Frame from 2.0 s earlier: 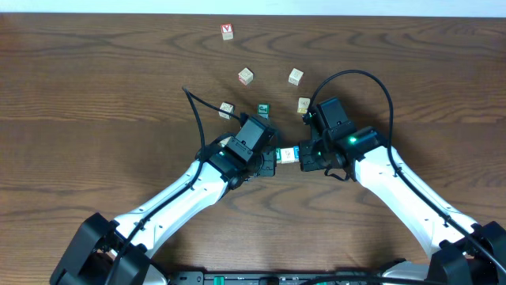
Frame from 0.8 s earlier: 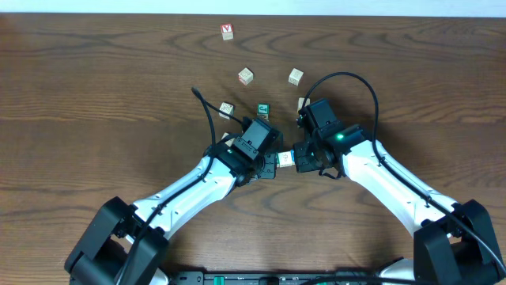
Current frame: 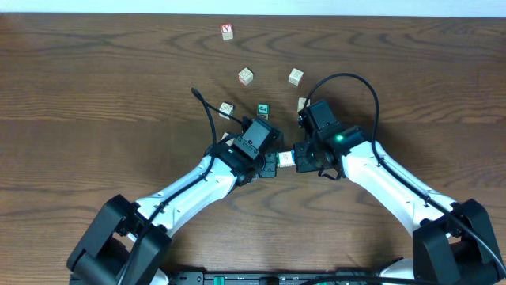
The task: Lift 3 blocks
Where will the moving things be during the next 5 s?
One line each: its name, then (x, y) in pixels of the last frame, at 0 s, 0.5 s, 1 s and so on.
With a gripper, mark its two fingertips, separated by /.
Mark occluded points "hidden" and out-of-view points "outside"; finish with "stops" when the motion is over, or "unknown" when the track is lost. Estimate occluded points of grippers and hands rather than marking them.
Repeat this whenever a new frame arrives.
green letter block: (273, 160) (274, 160) (272, 159) (271, 161) (272, 164) (273, 167) (275, 171) stops
white picture block: (285, 159) (286, 160) (285, 158) (284, 160) (285, 163) (286, 167) (287, 171) stops
blue letter block: (298, 158) (299, 160) (297, 158) (296, 159) (297, 163) (298, 166) (299, 171) stops
robot's left gripper: (266, 162)/(267, 162) (267, 161)/(268, 161) (266, 160)/(267, 160) (265, 161)/(266, 161) (266, 164)/(267, 164) (267, 168)/(268, 168) (269, 173)/(270, 173) (267, 175)/(268, 175) (265, 173)/(266, 173) (254, 163)/(257, 163) (224, 122)/(234, 122)
robot's right gripper: (303, 159)/(303, 159) (303, 162)/(303, 162) (301, 160)/(301, 160) (300, 161)/(300, 161) (301, 166)/(301, 166) (302, 170)/(302, 170) (304, 175)/(304, 175) (304, 176)/(304, 176) (306, 175)/(306, 175) (314, 166)/(319, 166) (307, 114)/(338, 113)

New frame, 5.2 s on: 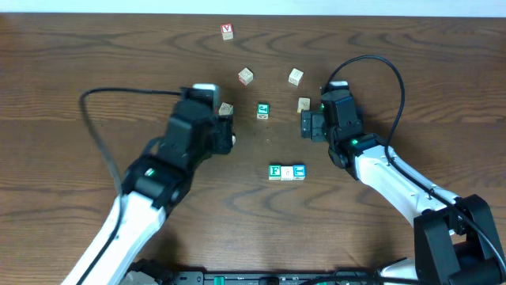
robot's left gripper: (207, 115)/(231, 117) (192, 116)/(223, 120) (148, 93)/(185, 94) (136, 147)/(169, 148) (137, 159)/(168, 157) (139, 163)/(169, 161) stops
robot's right gripper: (308, 117)/(345, 115) (310, 124)/(347, 122) (310, 124)/(347, 122) (311, 124)/(347, 122) (311, 124)/(347, 122) (311, 124)/(347, 122) (311, 124)/(347, 122) (299, 122)/(339, 117) (345, 145)/(389, 144) (362, 162)/(406, 163) (359, 166)/(402, 166)

